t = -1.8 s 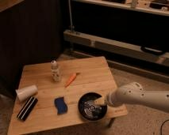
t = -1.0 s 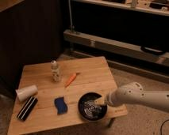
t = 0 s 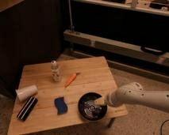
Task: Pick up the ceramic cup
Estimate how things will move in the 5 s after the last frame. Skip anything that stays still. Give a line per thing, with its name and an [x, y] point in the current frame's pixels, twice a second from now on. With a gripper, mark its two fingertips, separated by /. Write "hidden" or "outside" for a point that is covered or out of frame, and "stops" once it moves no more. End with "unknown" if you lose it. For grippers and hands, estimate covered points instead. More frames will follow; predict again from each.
robot's right gripper: [95, 102]/[112, 103] [94, 100]/[111, 100] [86, 91]/[100, 83] [83, 97]/[92, 82] [81, 96]/[89, 80] [65, 91]/[70, 74] [55, 91]/[56, 73] [56, 91]/[56, 73] [48, 88]/[44, 70] [41, 88]/[34, 72] [34, 93]/[25, 78]

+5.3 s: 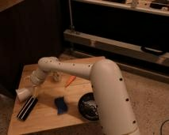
glossy black flask: [27, 108] [27, 108] [27, 108] [27, 108] [27, 108] [27, 108] [27, 109] [27, 109] [25, 109] stops
robot's right gripper: [31, 96]/[22, 81] [28, 99]/[20, 84] [26, 101]/[18, 86] [24, 101]/[16, 86] [23, 102]/[15, 87] [23, 102]/[15, 88] [22, 103]/[14, 89] [21, 103]/[13, 90] [18, 102]/[13, 94] [20, 101]/[15, 94] [20, 101]/[16, 94]

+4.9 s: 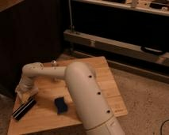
robot's right gripper: [20, 101]/[16, 94] [19, 98]/[18, 97] [19, 98]/[18, 97] [19, 98]/[18, 96] [21, 102]/[15, 93] [23, 104]/[14, 90] [23, 104]/[15, 91] [27, 101]/[19, 85] [26, 97]/[18, 79] [27, 98]/[19, 81] [28, 98]/[20, 81]

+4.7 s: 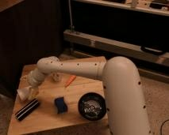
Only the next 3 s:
robot's right gripper: [27, 98]/[19, 80] [28, 98]/[20, 82] [29, 99]/[21, 83] [25, 99]/[18, 84] [24, 100]/[16, 85] [23, 101]/[15, 86] [22, 102]/[14, 87]

